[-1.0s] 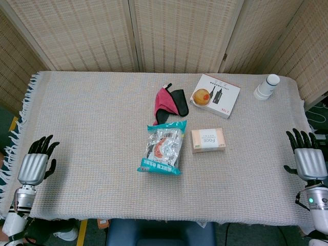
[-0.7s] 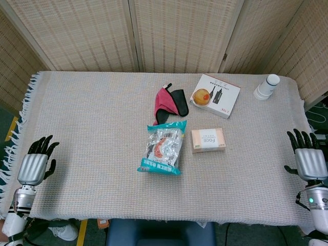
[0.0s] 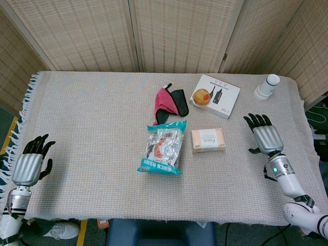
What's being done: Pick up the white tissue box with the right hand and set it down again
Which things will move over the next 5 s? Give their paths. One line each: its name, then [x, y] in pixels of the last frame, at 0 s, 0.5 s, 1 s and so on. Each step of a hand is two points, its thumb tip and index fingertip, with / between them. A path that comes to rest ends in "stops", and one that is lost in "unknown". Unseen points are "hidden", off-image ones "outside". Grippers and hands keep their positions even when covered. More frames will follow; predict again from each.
white and peach tissue pack: [208, 140] [208, 140] [208, 140] [208, 140] [207, 137] [211, 129] [226, 133] [224, 141] [227, 145] [236, 150] [238, 151]
left robot hand: [50, 159]/[55, 142] [45, 157]/[49, 139] [41, 155]/[45, 138] [41, 155]/[44, 137] [41, 156]/[45, 138] [43, 156]/[47, 138] [44, 156]/[48, 139] [42, 156]/[46, 138] [43, 156]/[47, 138] [46, 157]/[50, 139] [46, 157]/[51, 140]
right robot hand: [249, 150]/[244, 117] [207, 143]/[198, 113] [197, 152]/[188, 122] [198, 150]/[189, 127] [197, 145]/[191, 125] [204, 134]/[204, 112] [225, 135]/[226, 113] [223, 144]/[223, 123] [226, 150]/[226, 128] [235, 155]/[235, 132] [238, 157]/[238, 131]

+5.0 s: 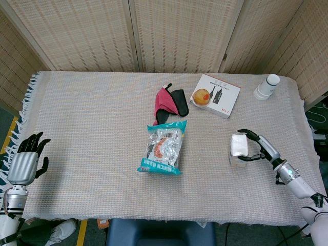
white and peach tissue pack: [238, 151] [243, 151] [243, 151] [243, 151] [243, 151] [243, 150] [243, 150] [234, 140] [220, 129] [200, 134] [206, 138]
right robot hand: [238, 157]/[238, 131] [243, 160]/[244, 129] [253, 162]/[255, 127] [254, 162]/[253, 126] [246, 161]/[243, 126] [244, 159]/[241, 128] [243, 156]/[241, 132] [235, 147]/[235, 125] [227, 137]/[229, 115] [210, 141]/[210, 121] [217, 146]/[216, 124]

